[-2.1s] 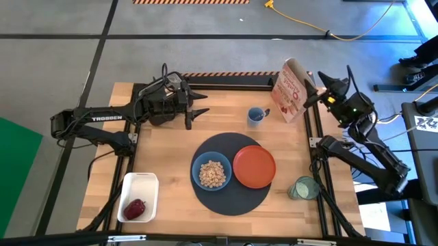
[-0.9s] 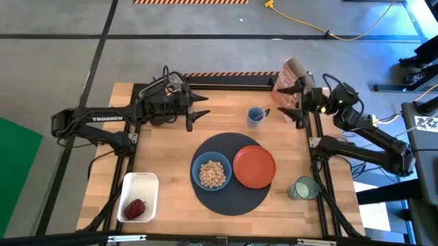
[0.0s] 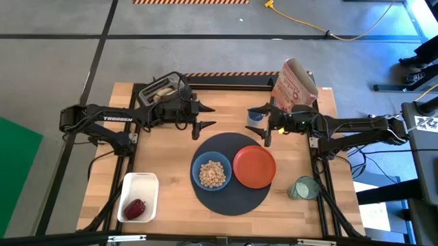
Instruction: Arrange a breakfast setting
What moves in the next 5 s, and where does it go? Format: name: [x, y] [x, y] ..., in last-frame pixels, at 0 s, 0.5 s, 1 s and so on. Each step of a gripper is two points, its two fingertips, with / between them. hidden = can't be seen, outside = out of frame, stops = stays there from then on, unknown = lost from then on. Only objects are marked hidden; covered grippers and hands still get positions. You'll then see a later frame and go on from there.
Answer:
bagel half: [164, 94] [164, 94] [164, 94] [164, 94] [164, 94] [164, 94] [164, 93] [162, 90] [172, 96] [195, 116] [215, 122]
robot's left gripper: [215, 112]/[216, 122] [187, 111]/[191, 121] [165, 83]/[171, 91] [162, 79]/[168, 86] [161, 86]/[165, 92] [162, 88]/[165, 93] [163, 90]/[164, 91] [158, 85]/[159, 86] [164, 89]/[165, 90] [193, 110]/[193, 112] [211, 118]/[211, 119]
robot's right gripper: [245, 126]/[248, 111] [247, 117]/[251, 107] [248, 113]/[251, 103] [249, 112]/[252, 102] [249, 111]/[253, 102] [249, 111]/[253, 102] [249, 111]/[253, 102] [249, 110]/[253, 100] [244, 117]/[247, 107] [230, 120]/[232, 108] [226, 120]/[227, 109]

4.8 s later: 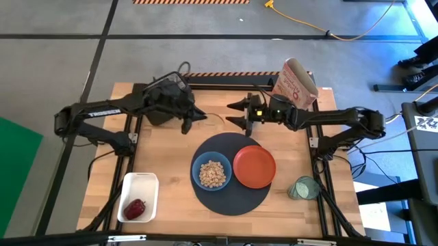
bagel half: [212, 122] [220, 122] [221, 122] [222, 122] [233, 122] [247, 149] [250, 161] [248, 162] stops
robot's left gripper: [206, 115]/[206, 117] [215, 117]/[216, 118] [217, 118]/[217, 120] [218, 117]/[218, 119] [215, 116]/[216, 121] [220, 114]/[220, 121] [220, 116]/[221, 123] [220, 116]/[221, 123] [218, 120]/[218, 127] [175, 149]/[175, 156] [158, 180]/[159, 187]
robot's right gripper: [226, 117]/[227, 107] [226, 123]/[226, 112] [226, 121]/[227, 114] [227, 120]/[227, 117] [236, 117]/[237, 115] [251, 147]/[251, 145] [249, 155]/[250, 153] [247, 154]/[248, 152] [244, 149]/[246, 142] [244, 138]/[245, 130] [244, 136]/[245, 129]

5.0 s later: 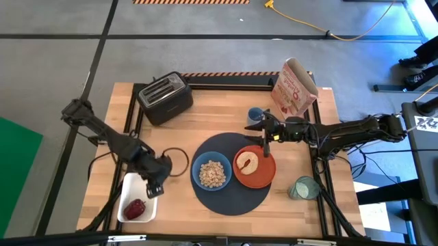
dark red apple: [134, 209] [134, 209] [134, 209] [134, 209] [134, 209] [133, 210] [132, 210] [131, 206] [159, 177] [193, 156] [222, 140]
robot's left gripper: [158, 180]/[159, 187] [151, 190]/[153, 197] [146, 196]/[150, 202] [143, 198]/[147, 203] [145, 199]/[148, 203] [144, 202]/[145, 206] [143, 203]/[144, 204] [142, 199]/[142, 199] [165, 172]/[166, 173] [201, 150]/[201, 150] [227, 136]/[227, 137]
robot's right gripper: [244, 136]/[245, 129] [245, 135]/[246, 128] [245, 122]/[247, 115] [245, 117]/[248, 110] [245, 117]/[248, 110] [245, 118]/[248, 111] [245, 118]/[248, 111] [245, 118]/[248, 111] [245, 133]/[244, 123] [241, 148]/[238, 130] [232, 148]/[229, 130]

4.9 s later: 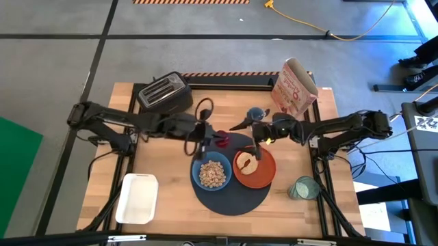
dark red apple: [220, 139] [231, 143] [241, 147] [252, 151] [262, 161] [264, 163] stops
robot's left gripper: [224, 137]/[224, 138] [233, 136]/[233, 137] [235, 136]/[235, 137] [232, 132]/[232, 138] [232, 129]/[232, 135] [232, 127]/[233, 133] [232, 126]/[233, 131] [232, 120]/[233, 126] [235, 126]/[235, 132] [228, 129]/[229, 135] [230, 145]/[229, 150]
robot's right gripper: [233, 149]/[230, 131] [230, 149]/[227, 131] [229, 144]/[228, 131] [247, 158]/[245, 147] [257, 170]/[253, 159] [263, 175]/[257, 164] [262, 175]/[257, 161] [259, 169]/[253, 153] [238, 141]/[242, 125] [249, 118]/[254, 108] [251, 121]/[255, 112]

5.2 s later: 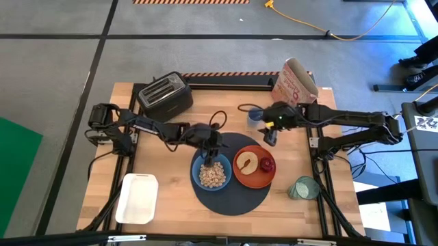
robot's left gripper: [229, 147]/[228, 152] [229, 138]/[229, 143] [229, 123]/[230, 128] stops
robot's right gripper: [259, 130]/[262, 121] [266, 115]/[272, 107] [269, 110]/[276, 104] [269, 110]/[276, 105] [268, 110]/[273, 106] [264, 107]/[270, 102] [266, 103]/[272, 99] [266, 108]/[273, 104] [267, 110]/[274, 106] [265, 113]/[270, 110] [267, 112]/[267, 112]

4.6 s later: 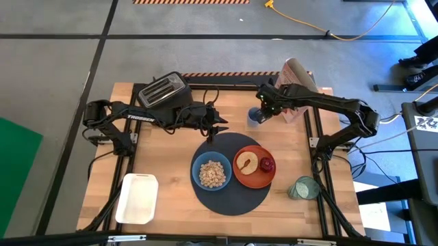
metal spoon: [260, 114] [258, 112] [251, 111] [240, 114] [233, 121] [233, 127] [232, 127] [229, 132] [225, 139] [224, 144] [224, 144]
robot's left gripper: [228, 123]/[228, 128] [228, 123]/[228, 128] [228, 123]/[229, 128] [234, 120]/[235, 126] [231, 114]/[232, 121] [233, 126]/[233, 132] [232, 128]/[231, 129] [229, 134]/[229, 135] [222, 142]/[222, 143] [221, 147]/[222, 148] [221, 140]/[222, 143]
robot's right gripper: [265, 113]/[269, 111] [267, 112]/[267, 112] [273, 99]/[273, 99] [250, 112]/[250, 112] [245, 114]/[245, 114] [244, 120]/[244, 120] [243, 119]/[243, 119] [244, 113]/[247, 105] [253, 107]/[257, 99] stops

